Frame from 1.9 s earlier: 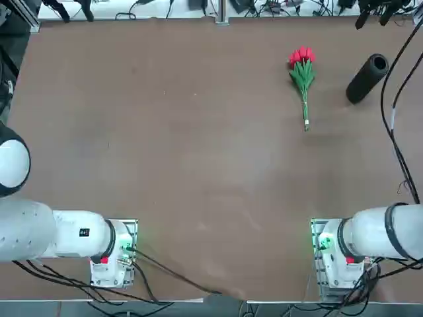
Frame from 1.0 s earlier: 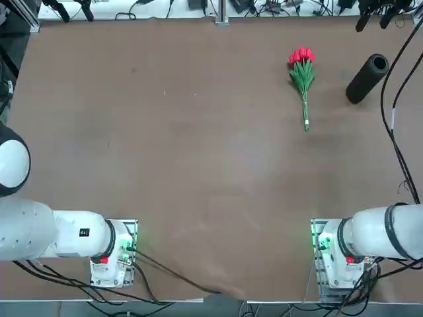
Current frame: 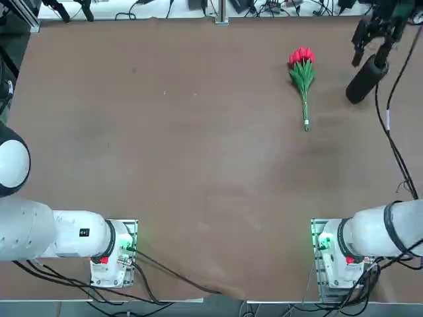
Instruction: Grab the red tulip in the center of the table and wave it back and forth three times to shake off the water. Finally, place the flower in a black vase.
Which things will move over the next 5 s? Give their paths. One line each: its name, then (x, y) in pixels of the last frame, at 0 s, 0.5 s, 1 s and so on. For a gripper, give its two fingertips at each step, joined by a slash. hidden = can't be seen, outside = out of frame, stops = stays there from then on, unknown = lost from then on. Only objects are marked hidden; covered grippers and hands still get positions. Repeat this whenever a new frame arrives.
red tulip bouquet: (303, 79) (303, 79) (303, 79) (303, 79) (303, 79) (303, 79) (304, 79) (304, 78) (326, 53) (354, 32) (389, 17)
right gripper: (355, 65)/(379, 65) (329, 89)/(348, 89) (313, 99)/(330, 100) (307, 97)/(322, 98) (301, 95)/(315, 96) (301, 95)/(313, 96) (301, 95)/(311, 95) (302, 95)/(309, 95) (320, 72)/(326, 72) (348, 47)/(354, 48) (367, 34)/(373, 35)

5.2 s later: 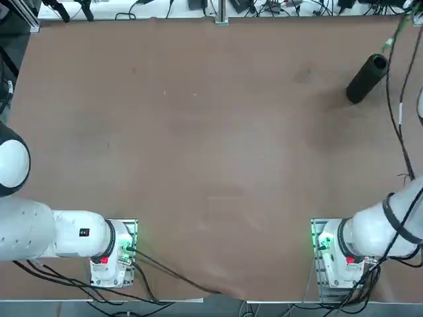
red tulip bouquet: (407, 12) (413, 13) (407, 13) (366, 9) (346, 8) hidden hidden hidden (348, 11) (358, 11) (402, 11)

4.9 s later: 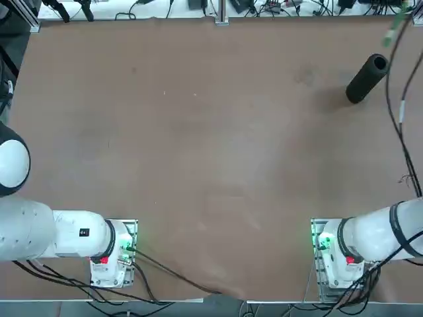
red tulip bouquet: (402, 11) hidden (397, 31) (348, 18) (368, 15) (409, 33) (413, 29) (407, 27) (402, 36) (398, 43) (395, 47)
right gripper: outside outside outside (334, 15)/(342, 17) (367, 9)/(374, 11) outside (408, 20)/(414, 24) (403, 28)/(409, 32) (392, 44)/(399, 48) (384, 50)/(394, 54) (379, 45)/(394, 51)

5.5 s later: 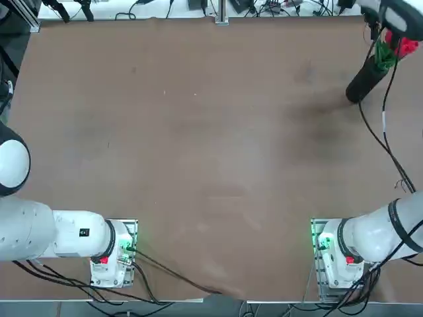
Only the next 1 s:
right gripper: (373, 40)/(394, 48) (352, 33)/(374, 43) (353, 20)/(376, 25)

